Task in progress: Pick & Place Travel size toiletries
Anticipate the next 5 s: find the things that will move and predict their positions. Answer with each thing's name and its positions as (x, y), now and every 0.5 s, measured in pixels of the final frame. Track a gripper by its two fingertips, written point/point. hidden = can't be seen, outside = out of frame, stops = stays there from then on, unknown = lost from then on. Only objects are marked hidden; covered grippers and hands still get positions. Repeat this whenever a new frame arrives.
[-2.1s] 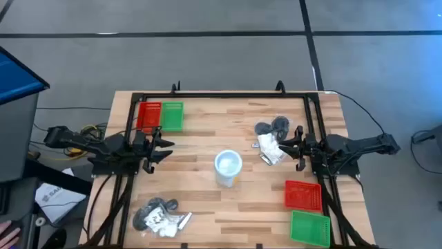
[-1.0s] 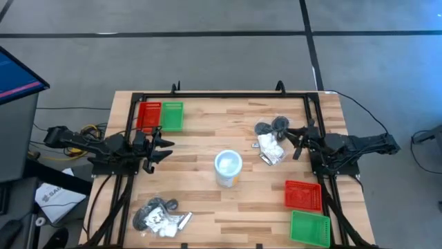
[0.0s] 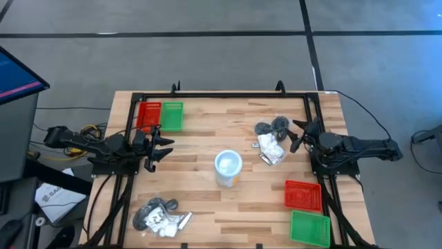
dark travel-size bottle: (280, 132) (280, 132) (280, 132) (280, 132) (280, 132) (280, 132) (280, 132) (280, 132) (280, 137) (283, 154) (291, 172)
robot's right gripper: (285, 127)/(292, 120) (283, 128)/(290, 122) (279, 130)/(287, 123) (277, 132)/(285, 126) (275, 133)/(283, 127) (276, 133)/(282, 129) (276, 132)/(281, 129) (275, 130)/(280, 126) (274, 136)/(278, 132) (277, 156)/(279, 151) (284, 175)/(284, 170)

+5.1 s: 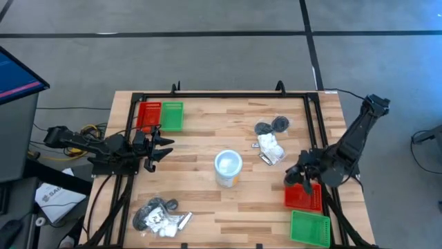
dark travel-size bottle: (292, 176) (300, 195) (305, 212) (305, 218) (306, 219) (306, 219) (308, 224) (310, 227) stops
robot's left gripper: (175, 142)/(174, 149) (175, 142)/(174, 149) (175, 142)/(174, 149) (175, 142)/(174, 149) (175, 142)/(174, 149) (175, 142)/(174, 149) (175, 142)/(174, 149) (175, 142)/(174, 149) (181, 152)/(179, 158) (180, 173)/(176, 178) (179, 189)/(176, 193)
robot's right gripper: (285, 179)/(286, 173) (294, 201)/(292, 195) (300, 218)/(297, 212) (299, 224)/(297, 218) (299, 224)/(296, 216) (300, 225)/(297, 217) (301, 227)/(297, 218) (300, 226)/(296, 217) (285, 214)/(283, 206) (280, 204)/(278, 196) (275, 197)/(274, 190)

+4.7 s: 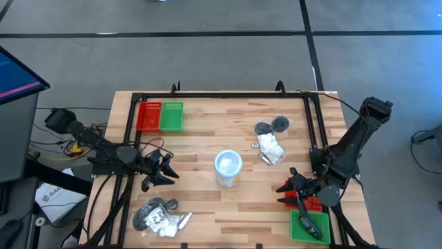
dark gray roll-on deodorant: (168, 206) (168, 206) (168, 206) (168, 206) (168, 206) (168, 206) (168, 206) (169, 206) (170, 203) (171, 200) (173, 196)
robot's left gripper: (179, 178)/(175, 184) (179, 196)/(177, 200) (179, 198)/(177, 201) (181, 197)/(178, 204) (183, 196)/(178, 206) (182, 198)/(176, 209) (180, 200)/(174, 211) (178, 202)/(172, 212) (179, 202)/(175, 212) (180, 199)/(178, 207) (184, 194)/(183, 202)
robot's right gripper: (277, 200)/(275, 192) (274, 197)/(273, 189) (274, 197)/(273, 190) (274, 197)/(273, 190) (274, 197)/(273, 190) (273, 194)/(272, 188) stops

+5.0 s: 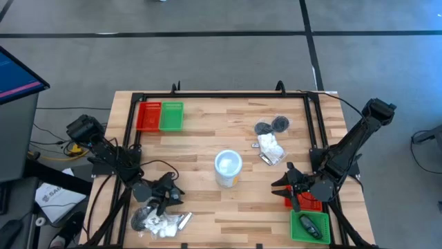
dark gray roll-on deodorant: (173, 196) (184, 193) (199, 190) (209, 177) (219, 169) (229, 166) (237, 163) (237, 160) (237, 156) stops
robot's left gripper: (184, 194)/(183, 202) (198, 192)/(197, 201) (212, 188)/(211, 198) (223, 177)/(222, 188) (229, 160)/(229, 170) (244, 159)/(244, 169) (249, 158)/(249, 168) (250, 155)/(250, 165) (249, 152)/(250, 162) (249, 149)/(249, 159) (250, 147)/(250, 158)
robot's right gripper: (271, 192)/(271, 186) (269, 188)/(269, 182) (264, 185)/(264, 179) (261, 177)/(261, 170) (255, 163)/(255, 155) (244, 163)/(243, 156) (240, 166)/(239, 156) (238, 162)/(238, 148) (227, 162)/(227, 148) stops

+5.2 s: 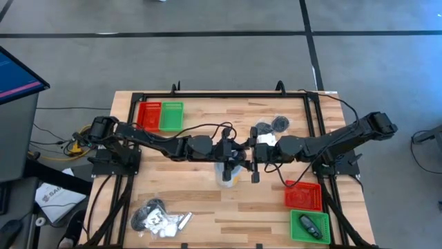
dark gray roll-on deodorant: (238, 156) (238, 155) (236, 157) (236, 157) (236, 155) (248, 157) (268, 173) (284, 194) (293, 214) (296, 221) (296, 225)
robot's left gripper: (250, 147)/(251, 157) (250, 146)/(251, 156) (249, 146)/(250, 156) (249, 147)/(249, 157) (248, 145)/(249, 155) (248, 142)/(249, 156) (248, 144)/(249, 157) (246, 146)/(247, 159) (241, 144)/(242, 157) (241, 146)/(242, 160) (241, 148)/(242, 160)
robot's right gripper: (228, 161)/(227, 151) (233, 162)/(232, 153) (228, 161)/(228, 152) (229, 161)/(229, 154) (230, 161)/(230, 154) (243, 159)/(243, 153) (262, 173)/(262, 167) (279, 198)/(278, 191) (287, 217)/(287, 211) (290, 225)/(290, 219) (292, 229)/(292, 223)

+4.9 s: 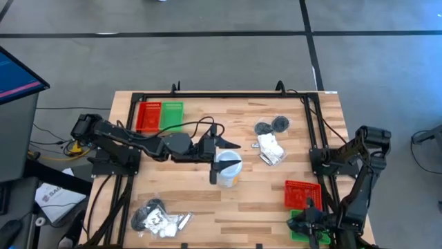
robot's right gripper: (292, 229)/(291, 223) (293, 230)/(293, 223) (297, 229)/(296, 221) (293, 205)/(293, 202) (288, 169)/(289, 166) (285, 154)/(287, 151) (283, 149)/(285, 146) (278, 146)/(280, 144) (276, 147)/(280, 142) (276, 149)/(281, 144) (278, 146)/(278, 146)

